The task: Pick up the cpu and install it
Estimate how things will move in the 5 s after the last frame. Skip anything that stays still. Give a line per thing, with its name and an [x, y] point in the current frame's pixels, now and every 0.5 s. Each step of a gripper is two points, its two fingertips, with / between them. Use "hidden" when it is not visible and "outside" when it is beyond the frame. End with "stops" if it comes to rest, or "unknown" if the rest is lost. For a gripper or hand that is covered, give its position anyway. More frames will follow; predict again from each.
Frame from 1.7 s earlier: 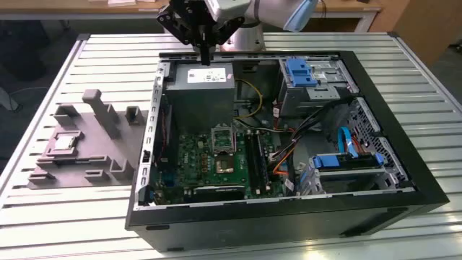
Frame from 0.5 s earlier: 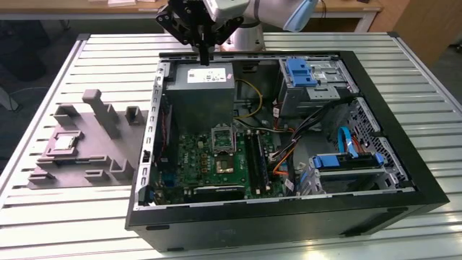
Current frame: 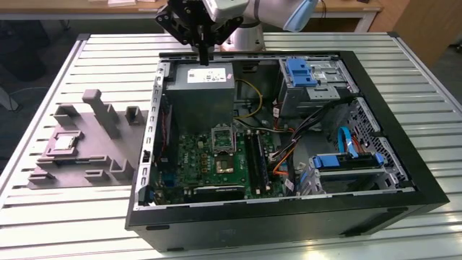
gripper: [206, 65]/[206, 65] [206, 65]/[206, 65] [205, 65]/[205, 65] [205, 65]/[204, 65] [203, 66]/[202, 66] [202, 66]/[202, 66] [202, 66]/[201, 66] [200, 66]/[200, 66] stops

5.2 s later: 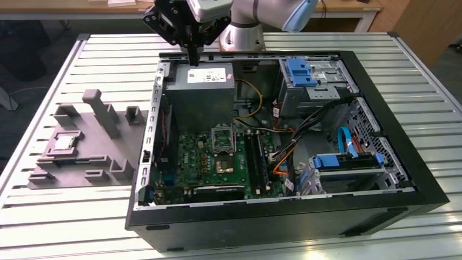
gripper: [196, 66]/[196, 66] [195, 66]/[195, 66] [194, 66]/[194, 66] [194, 66]/[194, 66] [193, 66]/[193, 66] [191, 66]/[191, 66] [191, 66]/[191, 66] [191, 66]/[191, 66] [190, 66]/[189, 66] [187, 66]/[187, 66] [185, 67]/[185, 67]

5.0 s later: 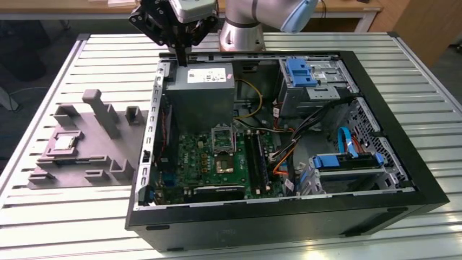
gripper: [185, 67]/[185, 67] [184, 67]/[183, 67] [182, 67]/[182, 67] [181, 67]/[180, 67] [179, 67]/[179, 67] [178, 67]/[178, 67] [177, 67]/[176, 67] [175, 67]/[175, 67] stops

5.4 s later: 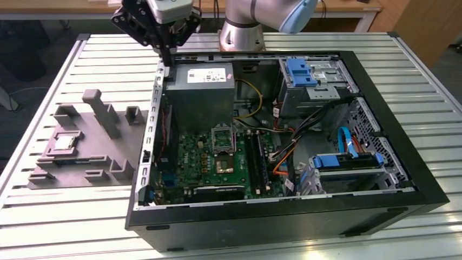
gripper: [171, 68]/[171, 68] [170, 68]/[170, 68] [169, 68]/[169, 68] [168, 68]/[168, 68] [167, 68]/[167, 68] [166, 68]/[165, 68] [165, 68]/[164, 68] [163, 68]/[163, 68] stops

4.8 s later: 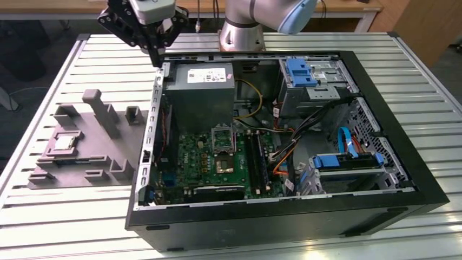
gripper: [160, 68]/[160, 68] [159, 69]/[159, 69] [158, 69]/[157, 69] [155, 69]/[155, 69] [153, 69]/[153, 69] [152, 69]/[151, 69] [150, 69]/[150, 69] [149, 69]/[148, 69] [147, 70]/[147, 70] stops

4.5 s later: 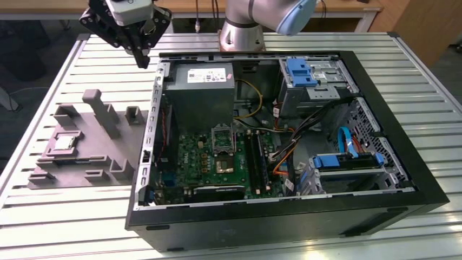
gripper: [146, 70]/[145, 70] [144, 70]/[144, 70] [143, 70]/[143, 70] [142, 70]/[142, 70] [141, 70]/[141, 70] [140, 70]/[140, 70] [139, 70]/[139, 70] stops

